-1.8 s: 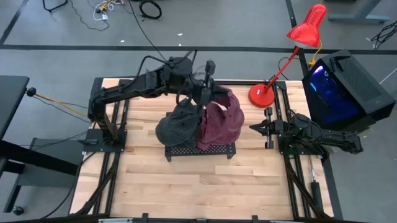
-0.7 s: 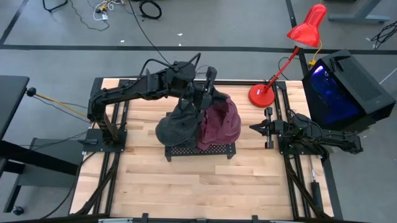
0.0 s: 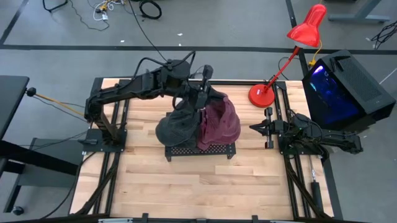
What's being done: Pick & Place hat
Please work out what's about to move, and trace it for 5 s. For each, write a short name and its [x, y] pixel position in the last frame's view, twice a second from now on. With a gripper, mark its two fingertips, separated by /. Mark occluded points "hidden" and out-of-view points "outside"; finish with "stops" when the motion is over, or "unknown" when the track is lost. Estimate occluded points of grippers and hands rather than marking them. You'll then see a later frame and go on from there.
robot's left gripper: [225, 98]/[225, 99] [222, 98]/[222, 98] [222, 104]/[222, 104] [221, 109]/[221, 109] [221, 104]/[221, 104] [221, 98]/[221, 98] [225, 97]/[225, 97] [227, 100]/[227, 101] [224, 107]/[224, 107] [217, 105]/[217, 106] [214, 110]/[214, 110]

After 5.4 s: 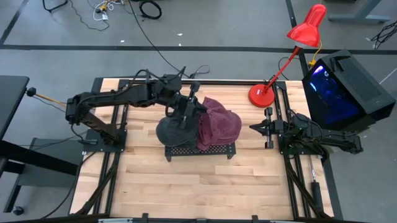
robot's left gripper: [209, 111]/[209, 111] [207, 112]/[206, 114] [205, 111]/[203, 116] [201, 100]/[197, 111] [180, 103]/[178, 110] [164, 111]/[164, 111] [157, 119]/[157, 119] [153, 129]/[153, 129] [154, 138]/[154, 138] [156, 142]/[156, 142] [157, 139]/[157, 139]

